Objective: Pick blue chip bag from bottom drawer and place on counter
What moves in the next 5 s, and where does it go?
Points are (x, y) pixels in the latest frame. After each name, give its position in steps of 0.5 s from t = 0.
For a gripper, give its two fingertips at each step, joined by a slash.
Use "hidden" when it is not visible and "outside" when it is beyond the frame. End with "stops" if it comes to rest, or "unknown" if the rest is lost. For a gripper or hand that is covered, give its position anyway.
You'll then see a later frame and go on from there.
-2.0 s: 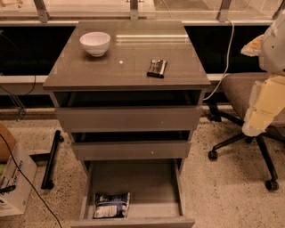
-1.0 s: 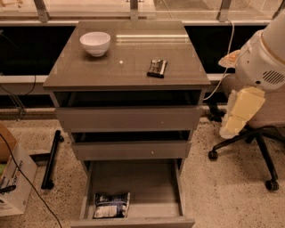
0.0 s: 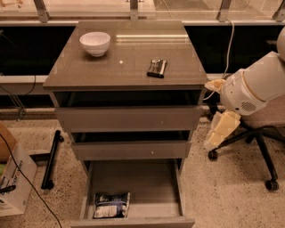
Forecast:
robot gripper: (205, 85)/(207, 148) (192, 98)/(195, 155) (180, 108)/(183, 162) (171, 118)/(171, 170) (161, 128)/(159, 178) (152, 130)/(148, 176) (147, 134)/(143, 178) (145, 138)/(141, 181) (141, 151)/(134, 189) (138, 155)/(132, 192) (134, 158)/(129, 193)

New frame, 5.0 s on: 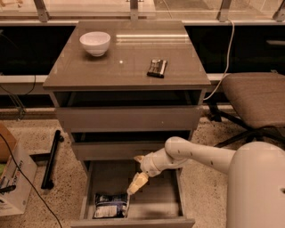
robot gripper: (134, 158)/(129, 193) (131, 163)/(126, 197) (129, 165)/(125, 197) (127, 171)/(121, 202) (124, 174)/(118, 205) (121, 177)/(116, 208) (118, 182)/(114, 211) (116, 186)/(113, 212) (115, 190)/(112, 210) (114, 195)/(110, 207) (116, 193)/(112, 203)

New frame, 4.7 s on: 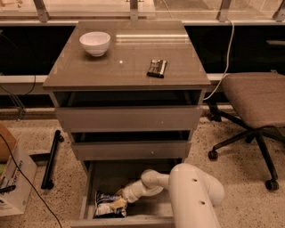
blue chip bag: (110, 205) (112, 200) (118, 194) (124, 188) (128, 179) (131, 167) (134, 156) (126, 135) (127, 130) (129, 122) (131, 105)
robot gripper: (114, 196)/(110, 207) (116, 192)/(113, 201) (123, 186)/(119, 195) (131, 180)/(127, 190) (135, 169)/(132, 181) (136, 156)/(136, 170) (138, 143)/(139, 158) (129, 121)/(133, 136) (129, 117)/(133, 132) (131, 109)/(135, 124) (133, 94)/(136, 108)

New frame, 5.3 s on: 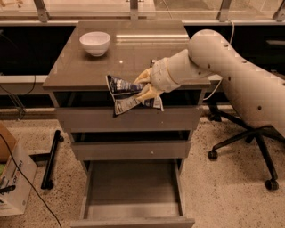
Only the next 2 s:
blue chip bag: (132, 94) (122, 79) (112, 63) (107, 52) (111, 49)
robot gripper: (134, 83)/(137, 98) (125, 67)/(127, 83) (115, 52)/(117, 68) (109, 40)/(112, 56) (111, 38)/(114, 52)

